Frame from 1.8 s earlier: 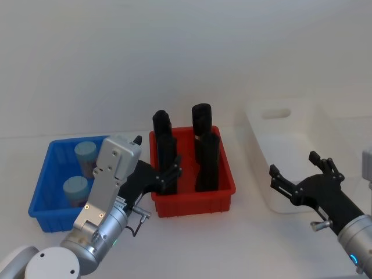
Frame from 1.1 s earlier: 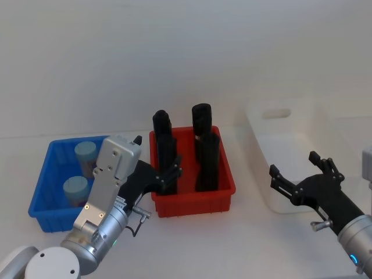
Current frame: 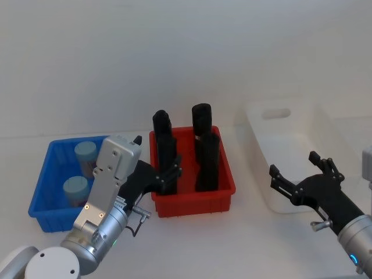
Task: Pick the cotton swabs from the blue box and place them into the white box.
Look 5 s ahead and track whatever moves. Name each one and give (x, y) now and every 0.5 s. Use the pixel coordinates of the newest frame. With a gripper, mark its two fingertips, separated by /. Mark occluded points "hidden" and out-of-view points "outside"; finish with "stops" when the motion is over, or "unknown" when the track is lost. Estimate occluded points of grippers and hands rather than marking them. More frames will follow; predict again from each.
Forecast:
cotton swab jar with teal lid: (77, 192) (77, 192) hidden (77, 192) (77, 192) (77, 192) (77, 192) (78, 192) (83, 183) (91, 166) (111, 146)
robot's left gripper: (139, 141)/(177, 159) (131, 140)/(168, 156) (100, 147)/(137, 158) (71, 163)/(107, 169) (59, 172)/(95, 176) (58, 178)/(92, 181) (60, 182)/(94, 183) (66, 184)/(91, 184) (69, 179)/(92, 180) (77, 151)/(100, 155) (98, 127)/(121, 134)

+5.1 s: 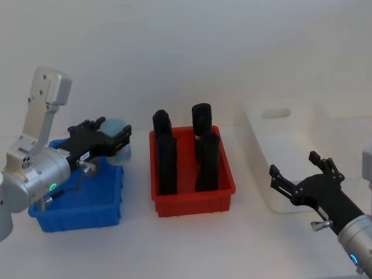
cotton swab jar with teal lid: (116, 142) (144, 132) (152, 130) (161, 129) (164, 128) (164, 128) (164, 128) (163, 128) (161, 128) (179, 122) (202, 118)
robot's left gripper: (105, 123)/(127, 131) (133, 111)/(154, 122) (148, 107)/(168, 118) (153, 106)/(172, 117) (154, 106)/(174, 117) (154, 106)/(174, 117) (154, 106)/(174, 117) (154, 106)/(174, 117) (152, 104)/(176, 119) (149, 103)/(178, 121) (149, 103)/(178, 121)
robot's right gripper: (272, 169)/(310, 155) (272, 169)/(310, 155) (266, 170)/(303, 155) (235, 177)/(269, 155) (193, 174)/(224, 146) (171, 164)/(200, 136) (155, 155)/(185, 128) (147, 150)/(173, 126) (145, 143)/(165, 126) (150, 139)/(170, 122) (185, 130)/(206, 116)

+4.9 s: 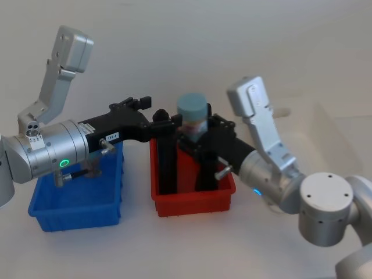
cotton swab jar with teal lid: (193, 118) (239, 118) (285, 119) (288, 129) (286, 160) (295, 170) (307, 173) (316, 176) stops
robot's left gripper: (149, 103)/(178, 121) (149, 103)/(178, 121) (149, 103)/(178, 121) (149, 103)/(178, 121) (149, 103)/(178, 121) (149, 103)/(178, 121) (149, 103)/(178, 121) (149, 103)/(178, 121) (146, 114)/(177, 132) (142, 126)/(177, 145) (140, 137)/(177, 155)
robot's right gripper: (177, 131)/(198, 117) (229, 123)/(251, 112) (274, 126)/(297, 119) (273, 140)/(293, 134) (264, 150)/(287, 142) (260, 149)/(290, 139) (266, 128)/(298, 118) (274, 116)/(309, 105) (275, 129)/(310, 118) (274, 147)/(311, 135) (273, 166)/(310, 152)

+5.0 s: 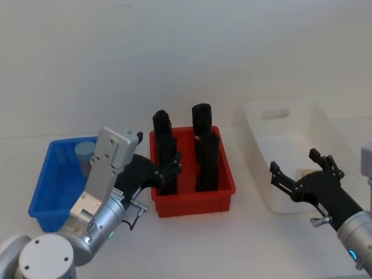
black roll of bags: (208, 162) (208, 162) (208, 162) (208, 162) (208, 162) (208, 162) (208, 162) (208, 162) (209, 161) (209, 161) (211, 150)
robot's right gripper: (273, 166)/(310, 152) (272, 168)/(310, 155) (272, 168)/(310, 155) (266, 166)/(302, 152) (244, 162)/(276, 146) (217, 161)/(245, 143) (203, 158)/(229, 140) (197, 154)/(223, 136) (194, 153)/(217, 137) (197, 148)/(210, 140) (202, 133)/(213, 126)

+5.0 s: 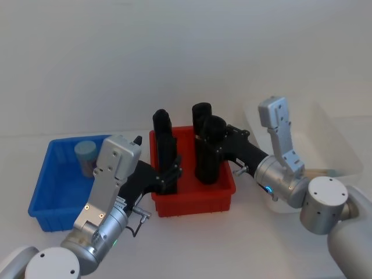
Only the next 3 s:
black roll of bags: (211, 150) (224, 131) (259, 121) (298, 123) (306, 137) (295, 147) (284, 156)
robot's right gripper: (202, 133)/(213, 126) (216, 113)/(227, 107) (252, 102)/(265, 97) (293, 102)/(306, 98) (301, 116)/(314, 112) (292, 128)/(318, 120) (288, 129)/(323, 119)

